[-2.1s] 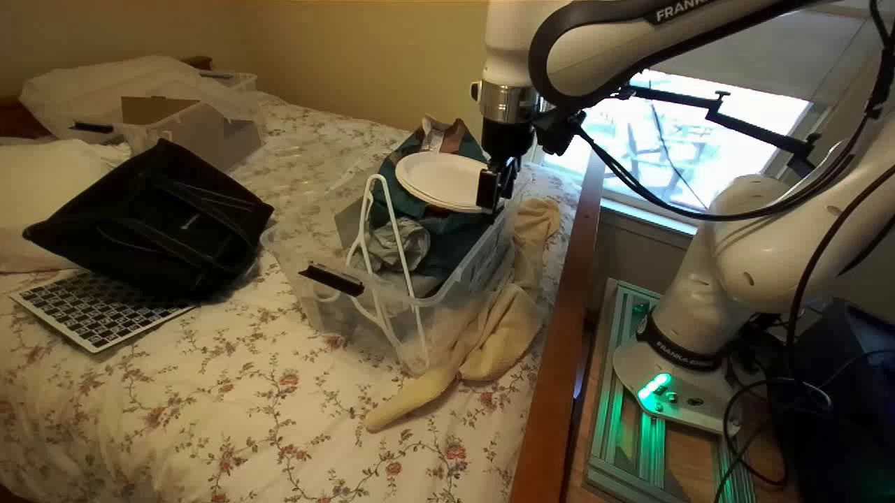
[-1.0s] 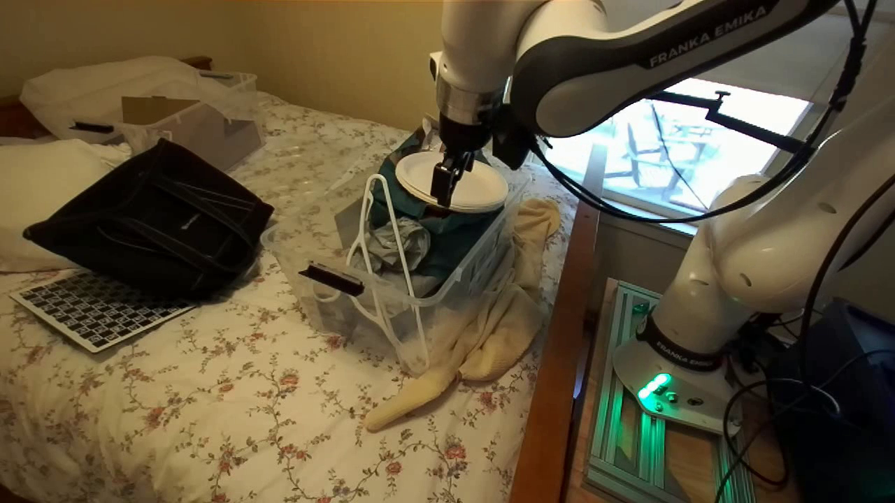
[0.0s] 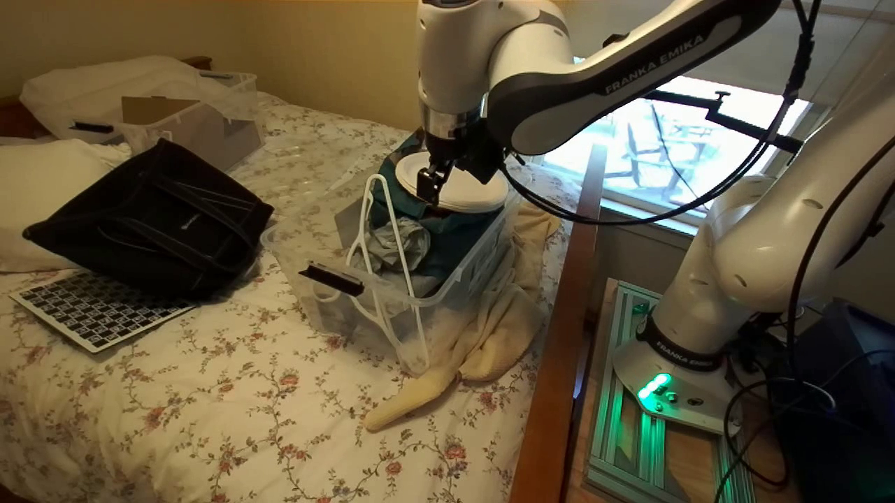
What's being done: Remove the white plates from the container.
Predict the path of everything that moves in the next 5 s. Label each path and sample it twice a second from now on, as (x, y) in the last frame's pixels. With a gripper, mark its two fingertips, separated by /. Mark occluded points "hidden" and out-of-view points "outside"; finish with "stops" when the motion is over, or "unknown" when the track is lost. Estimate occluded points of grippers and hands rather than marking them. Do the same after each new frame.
white plates: (452, 182) (452, 182) (452, 182) (457, 181) (465, 178) (467, 168) (461, 164) (456, 162) (453, 167) (447, 173) (447, 173)
gripper: (458, 167)/(433, 199) (452, 170)/(426, 201) (446, 171)/(419, 200) (438, 181)/(424, 195) (432, 182)/(427, 187) (432, 165)/(429, 169) (427, 156)/(423, 160) (417, 166)/(414, 170) (417, 173)/(409, 182) (431, 169)/(410, 193) (426, 177)/(416, 188)

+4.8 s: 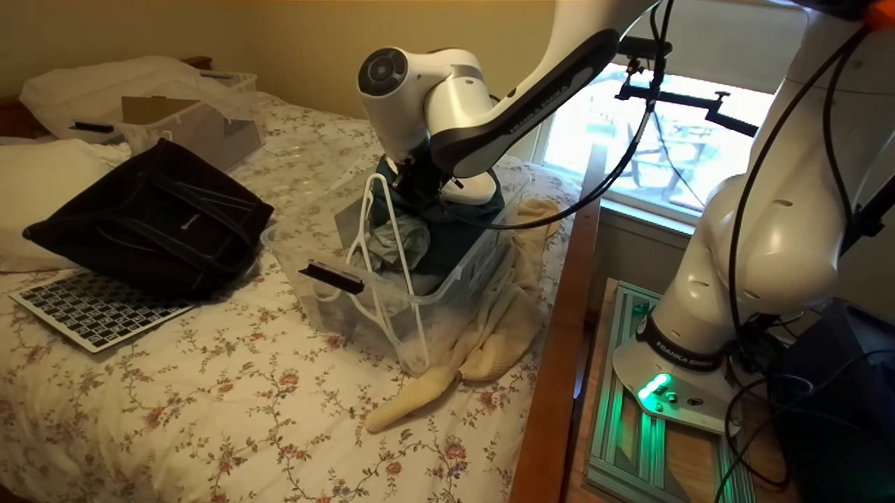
white plates: (447, 173) (447, 172) (456, 151) (473, 134) (490, 117) (504, 103) (509, 102) (510, 106) (510, 112) (520, 120) (530, 130)
gripper: (429, 173)/(414, 190) (424, 178)/(418, 184) (429, 161)/(424, 168) (448, 131)/(443, 138) (480, 101)/(474, 108) (478, 106)/(473, 112) (488, 102)/(483, 107) (488, 100)/(483, 104) (489, 109)/(484, 113) (496, 115)/(491, 119) (513, 124)/(509, 128)

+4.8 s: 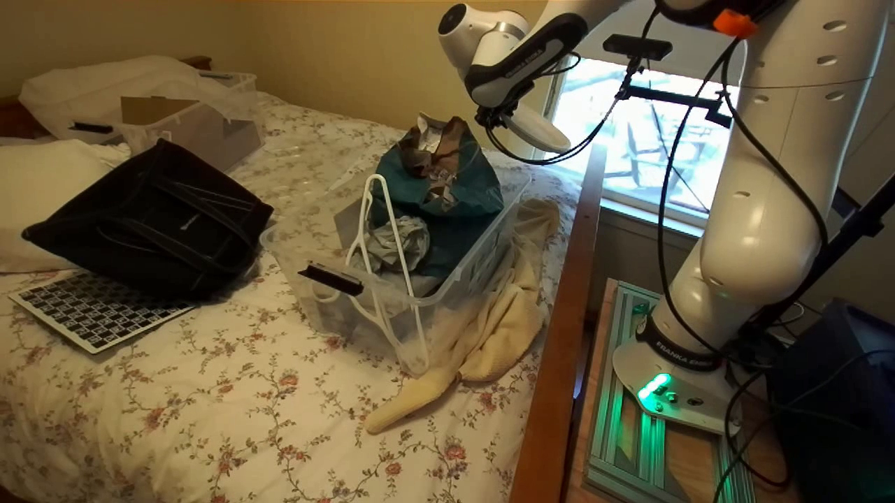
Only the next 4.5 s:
white plates: (531, 126) (529, 136) (520, 149) (512, 162) (506, 172) (502, 179) stops
gripper: (510, 121)/(505, 125) (508, 129)/(504, 133) (503, 137)/(498, 140) (501, 149)/(496, 152) (497, 153)/(492, 155) (502, 146)/(485, 154) (503, 139)/(478, 150) (507, 127)/(481, 137) (509, 119)/(481, 127) (510, 123)/(480, 129)

